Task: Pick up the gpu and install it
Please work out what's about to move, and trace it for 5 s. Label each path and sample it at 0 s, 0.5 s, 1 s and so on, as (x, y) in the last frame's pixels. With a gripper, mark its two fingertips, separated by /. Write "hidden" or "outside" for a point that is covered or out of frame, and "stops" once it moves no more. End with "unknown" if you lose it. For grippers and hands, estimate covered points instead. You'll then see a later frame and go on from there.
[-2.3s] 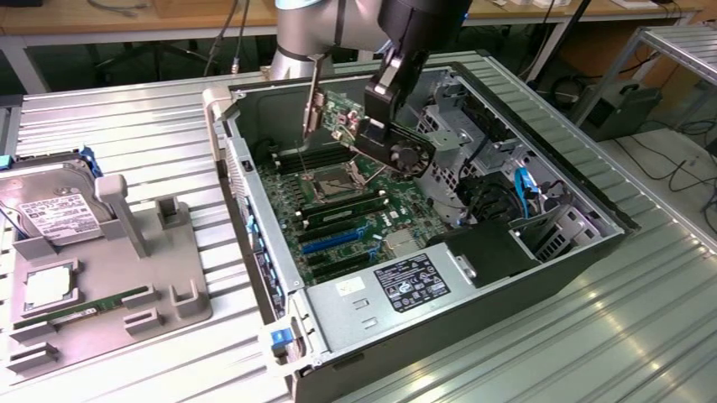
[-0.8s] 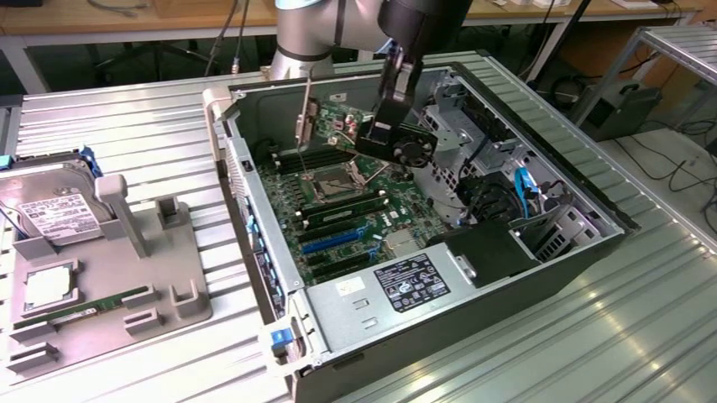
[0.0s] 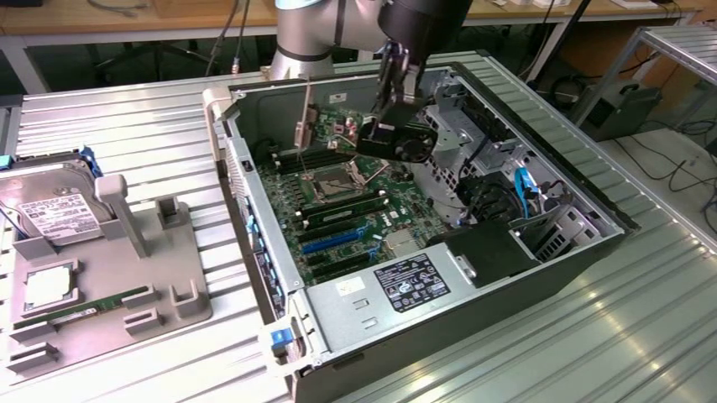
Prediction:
graphics card with black fan: (369, 134) (368, 137) (367, 140) (367, 145) (371, 159) (371, 169) (366, 177) (358, 185) (353, 188) (348, 192) (345, 196)
gripper: (379, 129)/(380, 138) (379, 129)/(381, 139) (378, 131)/(382, 140) (377, 134)/(382, 144) (384, 152)/(390, 162) (384, 162)/(389, 172) (377, 168)/(383, 178) (369, 174)/(374, 185) (363, 177)/(368, 187) (355, 182)/(360, 192) (350, 183)/(355, 194)

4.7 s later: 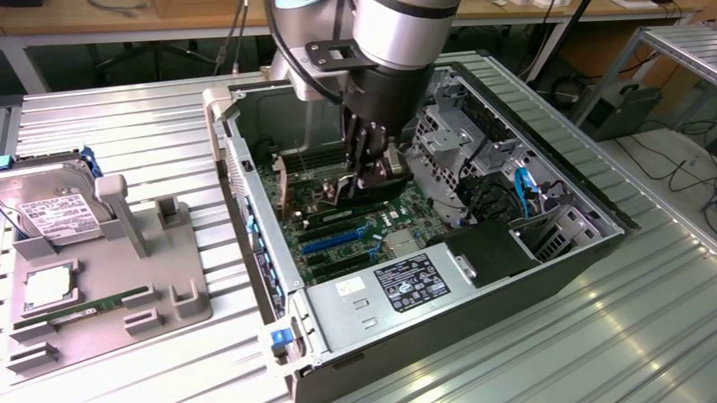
graphics card with black fan: (346, 194) (344, 197) (341, 200) (339, 203) (336, 209) (333, 216) (332, 220) (330, 224) stops
gripper: (354, 183)/(359, 193) (350, 185)/(354, 195) (350, 190)/(355, 200) (348, 196)/(353, 206) (345, 201)/(350, 210) (342, 206)/(347, 216) (340, 211)/(345, 221) (340, 214)/(345, 223) (338, 218)/(343, 228) (336, 208)/(343, 222) (338, 209)/(338, 209)

